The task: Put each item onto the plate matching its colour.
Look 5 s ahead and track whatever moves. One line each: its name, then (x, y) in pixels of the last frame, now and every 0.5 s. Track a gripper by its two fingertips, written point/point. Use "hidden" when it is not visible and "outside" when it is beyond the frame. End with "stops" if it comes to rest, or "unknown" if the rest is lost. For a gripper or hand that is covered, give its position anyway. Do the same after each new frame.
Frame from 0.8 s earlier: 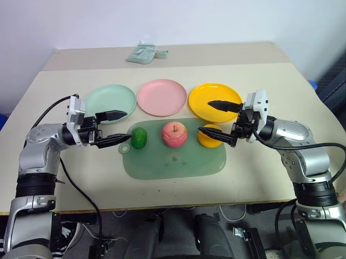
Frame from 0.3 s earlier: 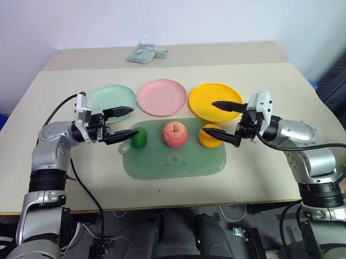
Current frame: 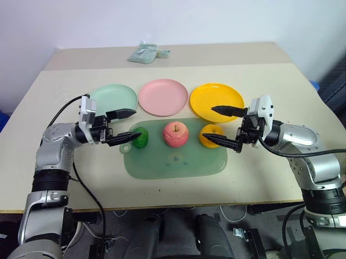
green lime: (140, 138) (140, 138) (140, 138) (134, 117) (124, 101) (112, 90) stops
pink-red apple: (176, 134) (176, 134) (176, 134) (176, 134) (176, 134) (176, 134) (176, 134) (178, 134) (166, 102) (157, 94) (155, 102)
left gripper: (137, 112)/(142, 133) (130, 118)/(137, 139) (142, 125)/(149, 144) (133, 108)/(144, 123) (119, 93)/(135, 104) (102, 81)/(122, 87) (148, 94)/(159, 111) (175, 116)/(179, 137) (163, 90)/(173, 104) (152, 82)/(167, 86) (156, 89)/(167, 102)
right gripper: (211, 108)/(202, 134) (204, 113)/(197, 139) (207, 118)/(200, 145) (207, 117)/(199, 143) (206, 114)/(198, 141) (205, 111)/(197, 137) (207, 110)/(198, 136) (210, 110)/(201, 136) (212, 110)/(202, 134) (213, 107)/(203, 132) (214, 113)/(203, 134)

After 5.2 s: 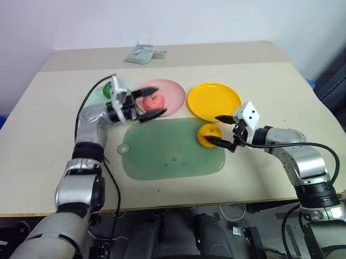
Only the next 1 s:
yellow orange: (209, 136) (210, 135) (217, 94)
left gripper: (159, 89)/(167, 110) (159, 106)/(163, 128) (161, 100)/(167, 121)
right gripper: (215, 117)/(204, 137) (214, 124)/(203, 140) (223, 89)/(208, 97)

